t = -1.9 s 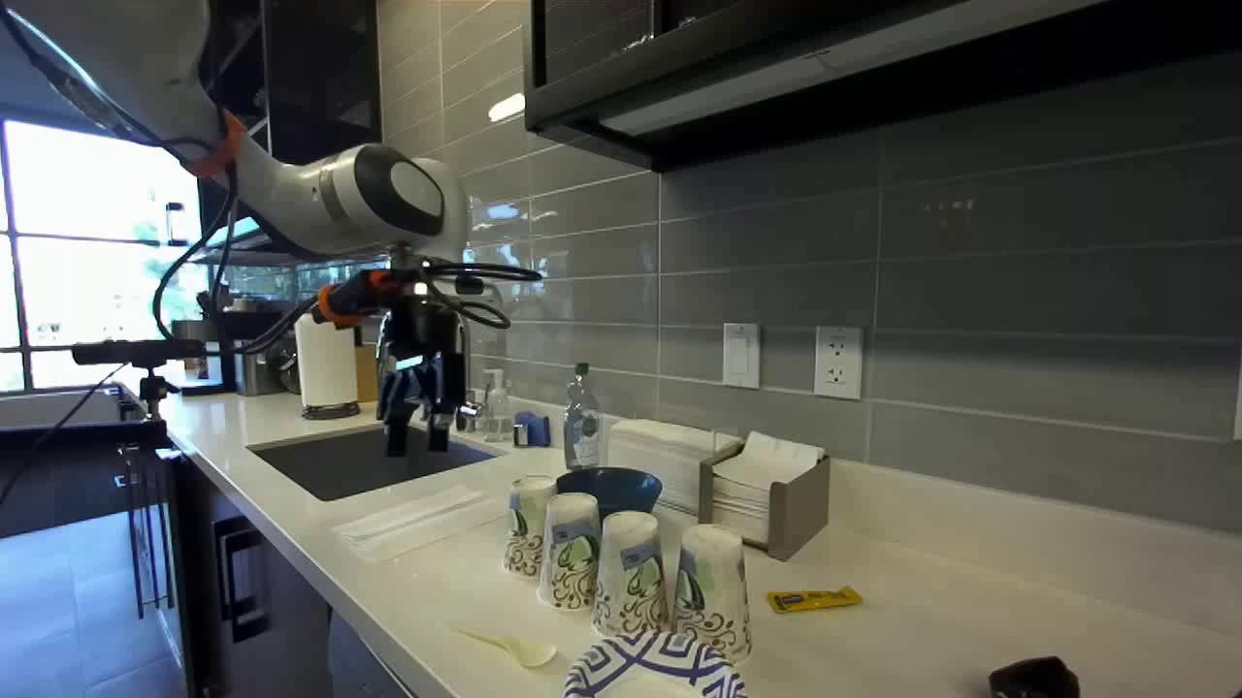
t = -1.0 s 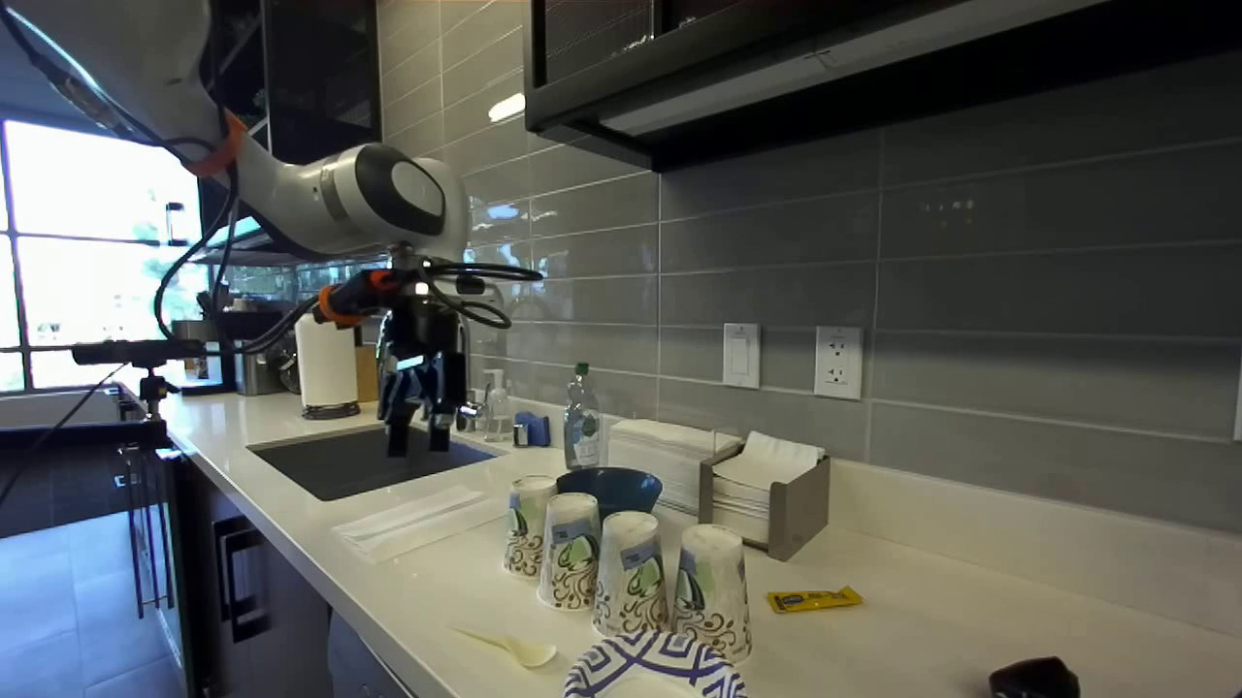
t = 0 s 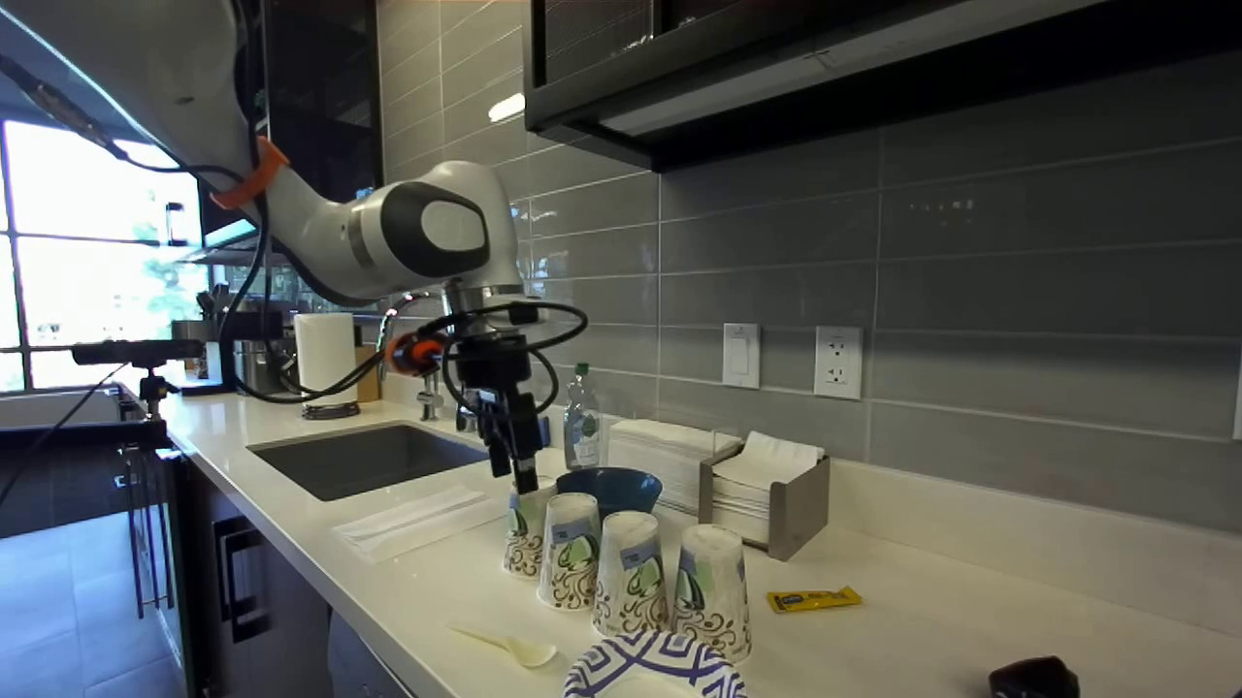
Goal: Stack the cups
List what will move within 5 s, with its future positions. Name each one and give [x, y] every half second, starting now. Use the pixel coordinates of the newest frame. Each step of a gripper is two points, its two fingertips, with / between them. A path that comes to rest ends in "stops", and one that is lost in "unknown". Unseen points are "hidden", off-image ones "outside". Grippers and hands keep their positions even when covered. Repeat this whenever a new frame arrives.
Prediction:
patterned paper cup: [569, 553] [569, 553] [569, 553] [569, 553] [569, 553] [569, 553] [574, 558] [565, 557] [541, 511] [524, 479] [524, 479]
gripper: [527, 489]/[503, 475] [547, 508]/[526, 486] [561, 509]/[541, 484] [566, 511]/[546, 486] [572, 514]/[551, 487] [579, 530]/[562, 503] [579, 529]/[572, 518] [574, 520]/[574, 520] [549, 476]/[548, 475] [529, 436]/[529, 435] [530, 437]/[529, 436]

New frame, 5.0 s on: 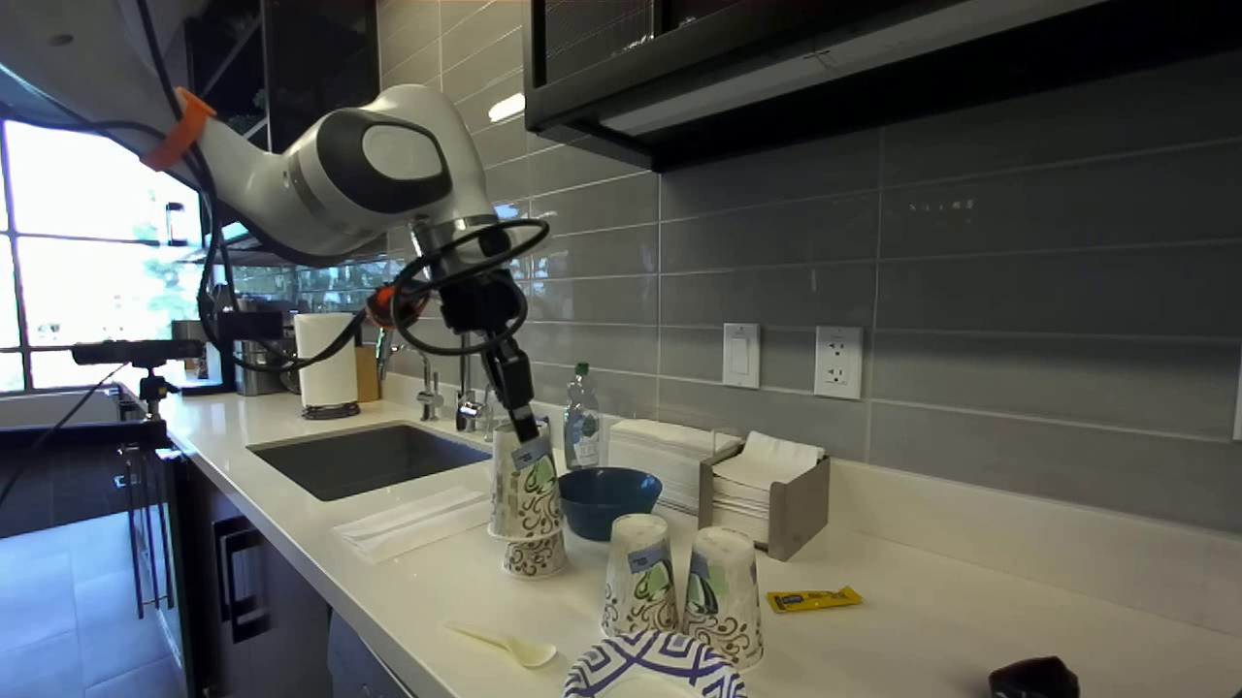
patterned paper cup: [524, 479] [580, 455] [623, 438] [653, 434] [659, 455] [658, 468] [667, 475] [675, 479] stops
gripper: [530, 437]/[529, 436] [576, 397]/[575, 397] [623, 354]/[622, 354] [660, 373]/[659, 374] [664, 402]/[663, 402] [668, 415]/[667, 415] [682, 418]/[681, 418] [691, 425]/[690, 425] [711, 423]/[680, 423] [707, 373]/[651, 389] [632, 345]/[586, 370]

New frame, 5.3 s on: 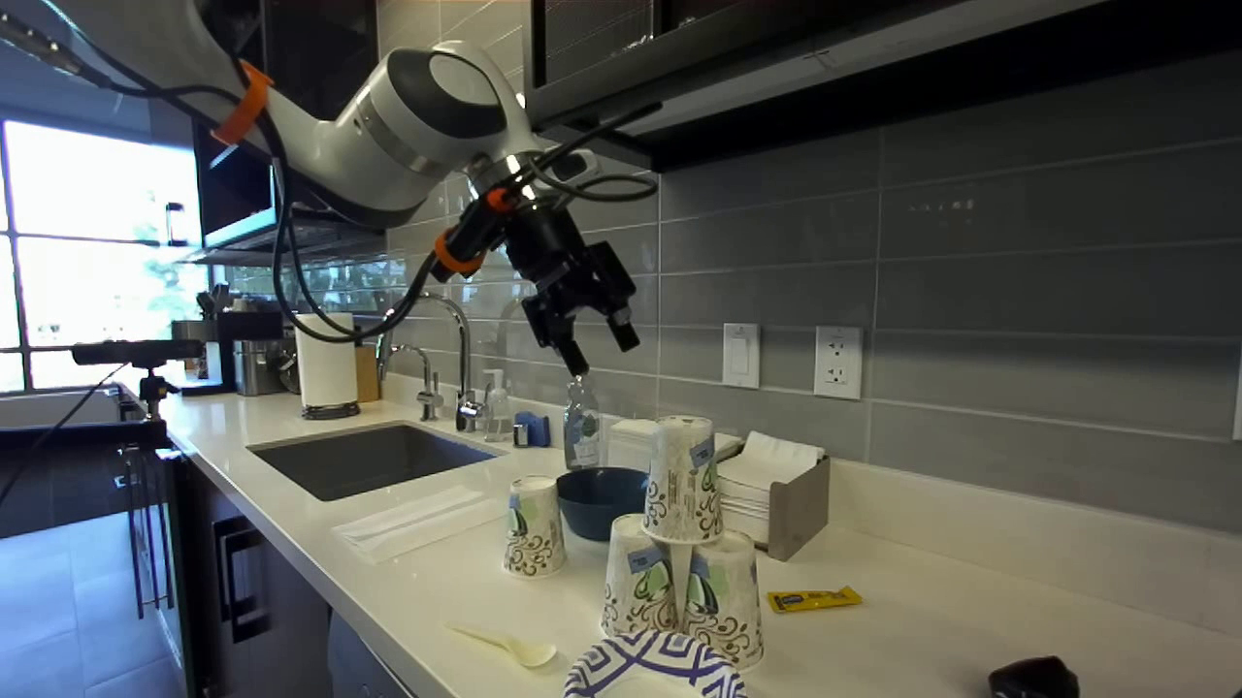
patterned paper cup: [534, 525] [534, 525] [534, 525] [534, 525] [534, 525] [534, 526] [538, 528] [541, 527] [540, 508] [543, 464] [542, 421]
gripper: [631, 347]/[585, 371] [627, 349]/[581, 372] [585, 384]/[539, 384] [571, 403]/[526, 398] [557, 452]/[512, 441] [568, 472]/[522, 459] [574, 494]/[534, 481] [565, 497]/[550, 492] [561, 480]/[560, 480] [560, 426]/[559, 426] [559, 374]/[558, 374]

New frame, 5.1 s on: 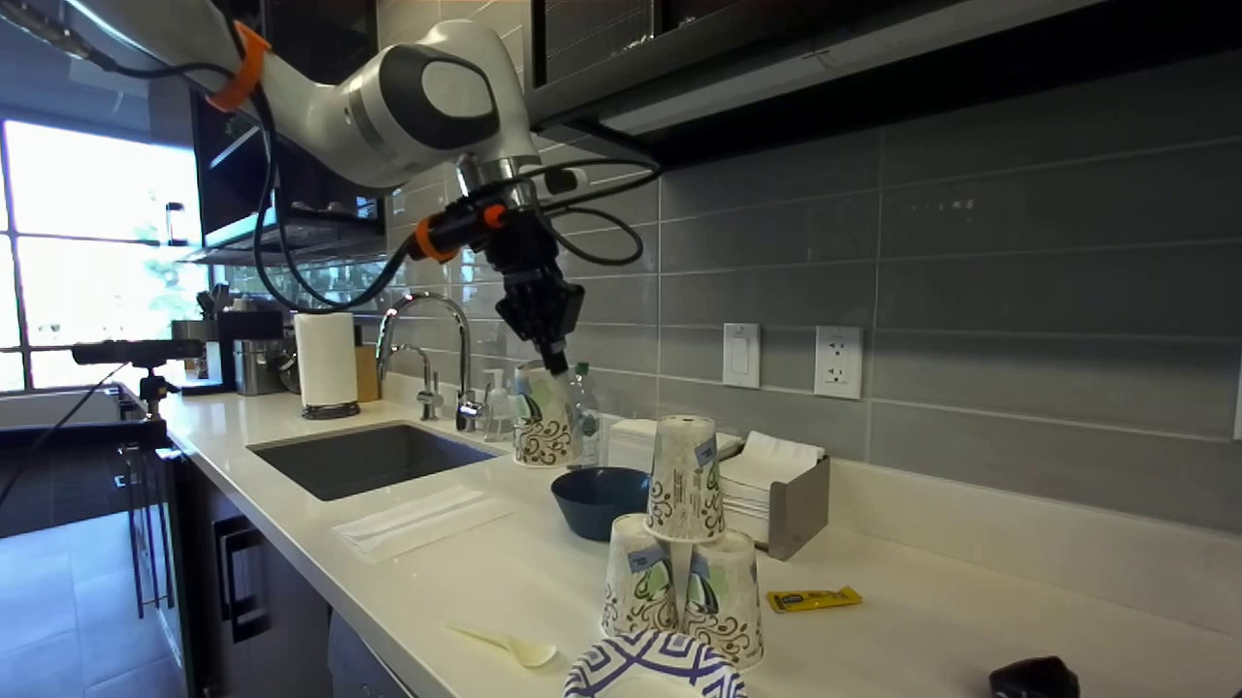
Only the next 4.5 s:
patterned paper cup: [541, 415] [571, 373] [611, 332] [648, 337] [668, 357] [675, 363] [684, 373] [690, 409] [691, 473] [691, 473]
gripper: [560, 372]/[559, 372] [579, 313]/[578, 313] [622, 268]/[621, 269] [662, 275]/[661, 276] [681, 294]/[680, 295] [690, 302]/[688, 303] [699, 314]/[697, 315] [713, 317]/[697, 322] [717, 277]/[670, 295] [632, 274]/[580, 291]

